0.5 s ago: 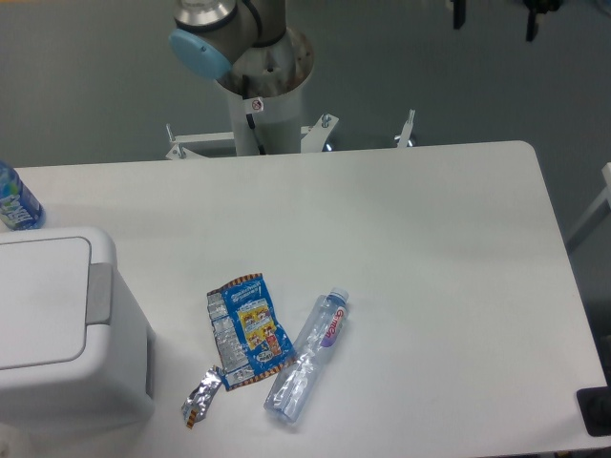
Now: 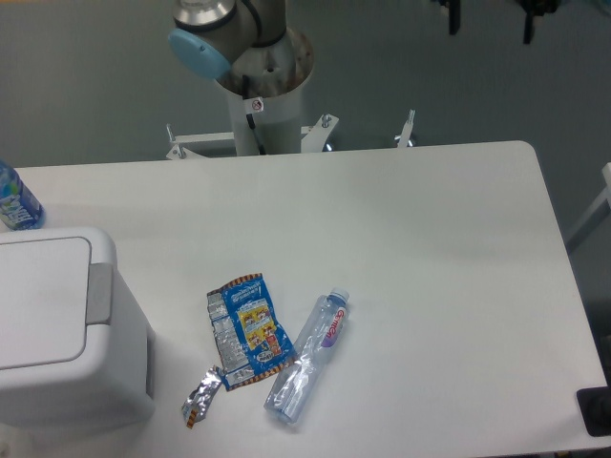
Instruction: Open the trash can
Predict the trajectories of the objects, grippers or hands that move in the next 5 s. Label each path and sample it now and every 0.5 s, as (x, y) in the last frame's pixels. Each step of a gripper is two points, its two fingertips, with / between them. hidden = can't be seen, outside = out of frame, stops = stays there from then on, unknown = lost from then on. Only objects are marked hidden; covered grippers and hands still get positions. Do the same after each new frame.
gripper: (532, 37)/(462, 31) (500, 62)/(426, 63) (415, 122)/(343, 123) (327, 194)/(253, 201) (271, 257)/(194, 268) (228, 285)/(149, 294) (201, 286)/(122, 293) (192, 292)/(114, 298) (186, 293)/(109, 298) stops

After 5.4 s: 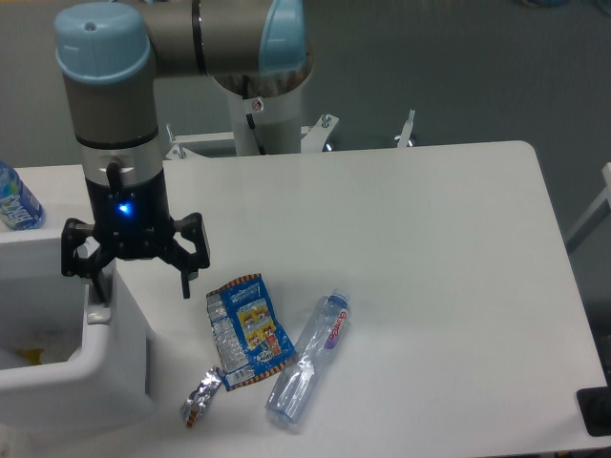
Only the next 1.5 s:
gripper: (185, 294)/(108, 300) (187, 291)/(106, 297) (341, 221)/(263, 244) (415, 184)/(340, 206)

